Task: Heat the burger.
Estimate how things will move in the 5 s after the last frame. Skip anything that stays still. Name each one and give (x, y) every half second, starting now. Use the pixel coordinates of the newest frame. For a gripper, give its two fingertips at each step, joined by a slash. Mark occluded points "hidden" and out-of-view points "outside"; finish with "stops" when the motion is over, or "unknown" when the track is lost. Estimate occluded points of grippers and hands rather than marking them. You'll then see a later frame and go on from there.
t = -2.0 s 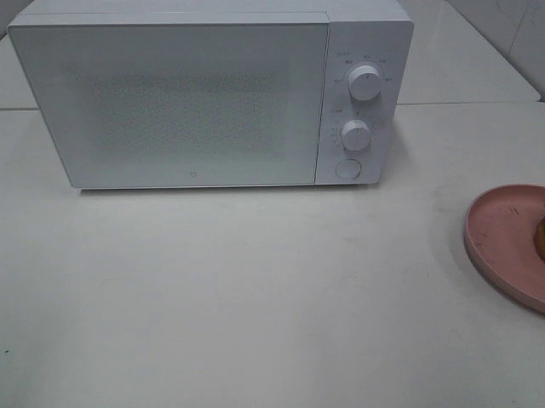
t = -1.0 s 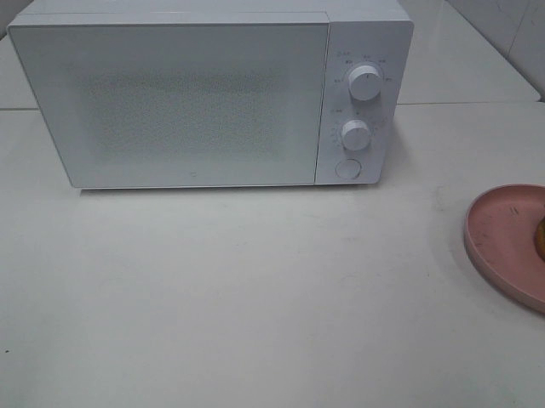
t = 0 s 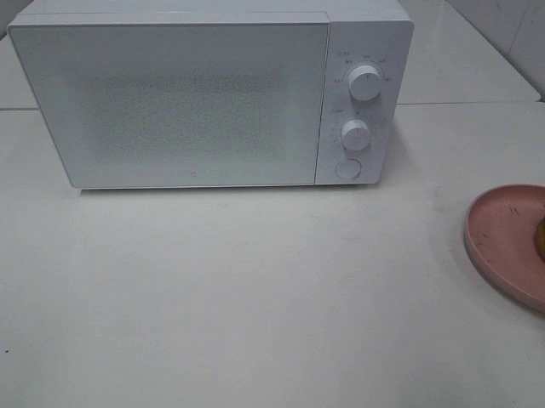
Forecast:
black robot gripper: outside outside (497, 104)/(501, 100) (480, 101)/(484, 96) (452, 97)/(456, 90) (435, 109)/(441, 101) (402, 149)/(408, 143) (386, 169)/(392, 163) (389, 185)/(396, 180) (402, 195)/(406, 188) (411, 202)/(411, 196)

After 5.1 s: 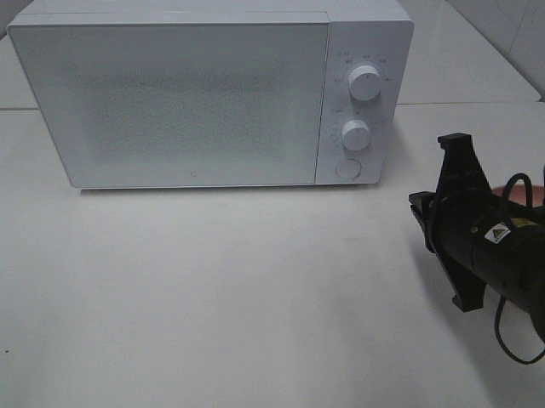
white microwave door: (181, 104) (181, 104) (181, 104) (181, 104) (181, 104) (181, 104) (181, 104) (181, 104) (179, 111) (159, 133) (112, 178)
black robot gripper: (412, 204)/(411, 197) (404, 211)/(404, 205) (375, 204)/(374, 198) (360, 185)/(360, 179) (352, 180)/(352, 174) (353, 171)/(353, 165) (346, 171)/(346, 166) stops

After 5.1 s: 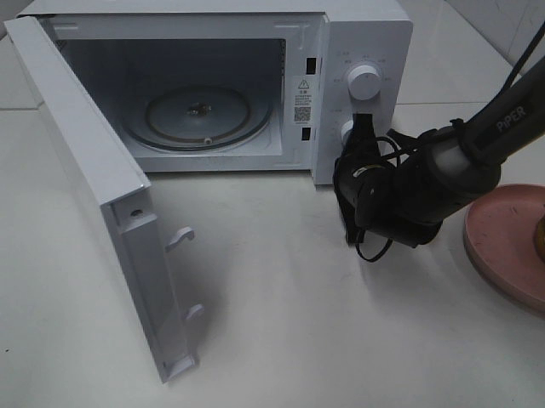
white microwave door: (103, 187) (95, 191) stops
black robot gripper: (343, 170)/(343, 165) (345, 167)/(345, 162) (347, 160)/(347, 154) (350, 173)/(351, 167) (354, 210)/(357, 207) (358, 251)/(363, 251) (381, 285)/(388, 286) (427, 282)/(444, 278) (452, 252)/(496, 235) (456, 245)/(522, 223) (454, 256)/(521, 236)

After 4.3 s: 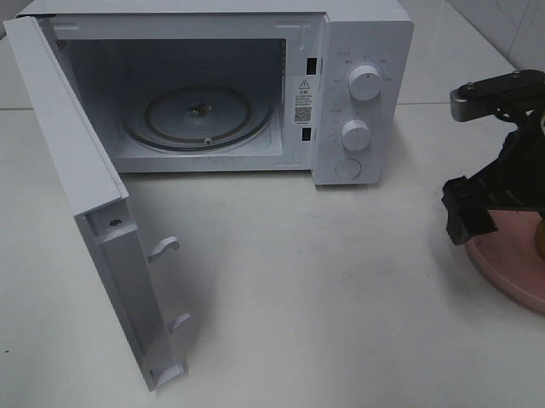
pink plate: (541, 248) (541, 248) (541, 248) (541, 248) (542, 248) (542, 248) (543, 245) (543, 236) (543, 227) (543, 226) (542, 241)
burger: (543, 238) (543, 238) (543, 238) (543, 238) (543, 238) (543, 238) (543, 238) hidden hidden hidden (543, 223)
black robot gripper: (457, 241)/(523, 218) (455, 252)/(522, 231) (453, 262)/(521, 244) (454, 268)/(517, 253) (462, 269)/(508, 256) (470, 270)/(499, 259) (480, 267)/(497, 256) (492, 258)/(508, 246) (497, 250)/(513, 237) (491, 254)/(507, 241) (483, 273)/(497, 260)

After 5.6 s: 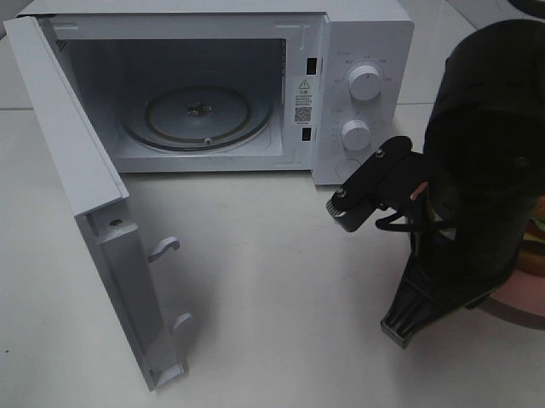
pink plate: (524, 261) (468, 245) (404, 218) (339, 190) (298, 171) (274, 158) (253, 148) (250, 154) (235, 165) (222, 163) (208, 154)
burger: (526, 224) hidden hidden (316, 139) (298, 129) (269, 112) (245, 100) (242, 106) (229, 119) (216, 121) (203, 115)
black robot gripper: (468, 306)/(479, 289) (437, 285)/(443, 268) (396, 256)/(399, 239) (355, 227)/(356, 210) (328, 207)/(328, 191) (311, 192)/(312, 177) (297, 181)/(299, 166) (295, 181)/(298, 167) (284, 191)/(287, 176) (266, 188)/(269, 173) (245, 176)/(248, 163)

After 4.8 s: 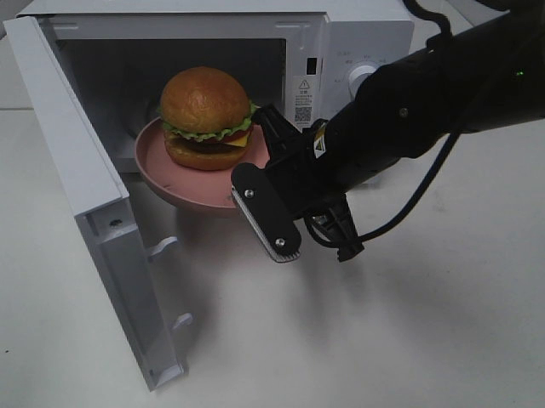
pink plate: (213, 159) (202, 146) (192, 129) (188, 109) (190, 107) (191, 112) stops
burger: (207, 119) (197, 109) (188, 95) (184, 78) (186, 76) (187, 81) stops
black robot gripper: (253, 182)/(256, 168) (233, 167)/(236, 155) (216, 151)/(219, 139) (206, 132)/(208, 120) (202, 131)/(205, 119) (202, 138)/(204, 121) (211, 147)/(212, 110) (230, 159)/(236, 111) (251, 174)/(261, 118) (278, 201)/(292, 148) (326, 223)/(343, 178)

